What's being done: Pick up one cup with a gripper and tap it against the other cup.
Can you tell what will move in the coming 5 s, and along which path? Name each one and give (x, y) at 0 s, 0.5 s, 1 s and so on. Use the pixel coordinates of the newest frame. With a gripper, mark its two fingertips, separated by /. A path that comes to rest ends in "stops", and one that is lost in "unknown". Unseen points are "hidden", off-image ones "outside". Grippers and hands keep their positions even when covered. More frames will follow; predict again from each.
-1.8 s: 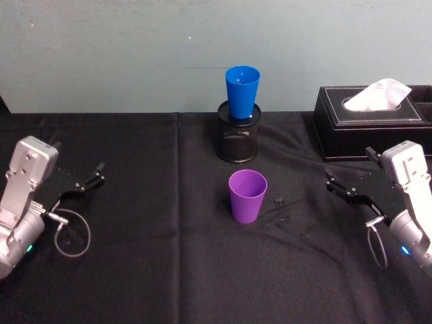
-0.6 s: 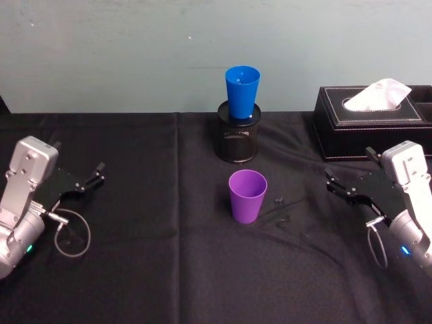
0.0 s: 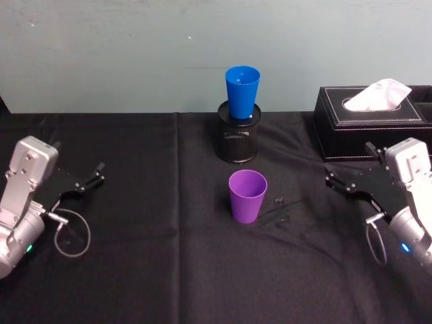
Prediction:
purple plastic cup: (247, 195) (247, 195) (247, 195) (247, 195) (247, 195) (247, 195) (246, 195) (245, 195) (246, 192) (250, 175) (254, 152)
robot's right gripper: (328, 167)/(367, 147) (321, 170)/(360, 149) (278, 222)/(308, 195) (252, 216)/(280, 189) (237, 207)/(264, 181) (228, 200)/(256, 174) (228, 199)/(255, 175) (230, 196)/(252, 177) (232, 195)/(252, 177) (234, 181)/(255, 161) (238, 149)/(260, 130)

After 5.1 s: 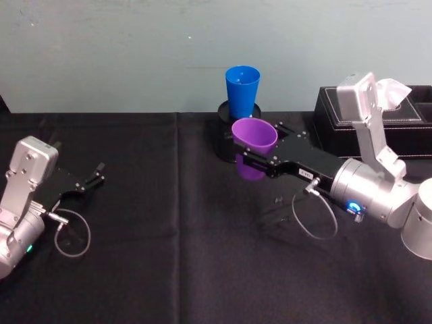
purple plastic cup: (254, 147) (251, 142) (251, 142) (251, 142) (251, 142) (251, 142) (251, 143) (251, 144) (251, 145) (250, 138) (250, 126)
robot's right gripper: (238, 145)/(260, 126) (235, 140)/(258, 121) (235, 140)/(258, 121) (235, 140)/(258, 121) (235, 140)/(258, 121) (235, 140)/(258, 121) (235, 140)/(258, 121) (235, 140)/(258, 121) (235, 140)/(258, 121) (236, 141)/(258, 125) (235, 120)/(257, 106)

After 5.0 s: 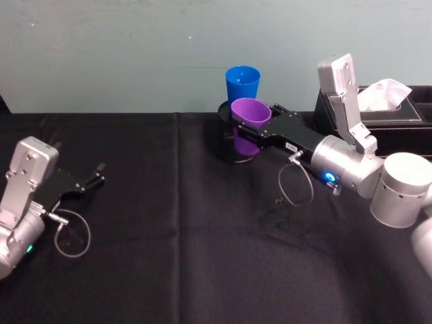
purple plastic cup: (250, 125) (252, 114) (253, 105) (252, 101) stops
robot's right gripper: (235, 118)/(258, 105) (239, 105)/(261, 94) (238, 97)/(261, 86) (236, 91)/(259, 81) stops

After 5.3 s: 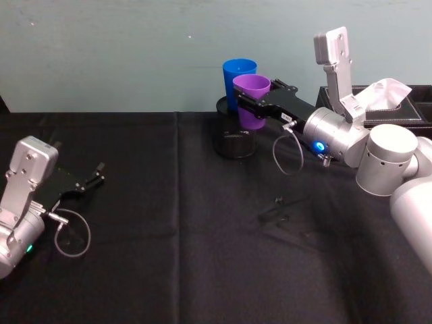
purple plastic cup: (252, 100) (252, 100) (252, 100) (250, 104) (247, 130) (249, 175) (247, 190) (245, 198) (246, 202) stops
robot's right gripper: (237, 91)/(259, 81) (237, 91)/(259, 81) (237, 91)/(259, 81) (234, 93)/(256, 83) (234, 116)/(257, 103) (233, 172)/(255, 155) (232, 193)/(252, 176) (230, 195)/(251, 178) (228, 198)/(254, 177) (227, 199)/(256, 175) (240, 168)/(272, 144)

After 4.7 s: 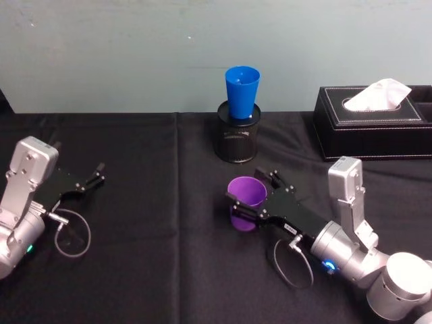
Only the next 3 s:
robot's right gripper: (228, 195)/(257, 170) (253, 150)/(289, 130) (276, 163)/(313, 151) (276, 167)/(313, 155) stops

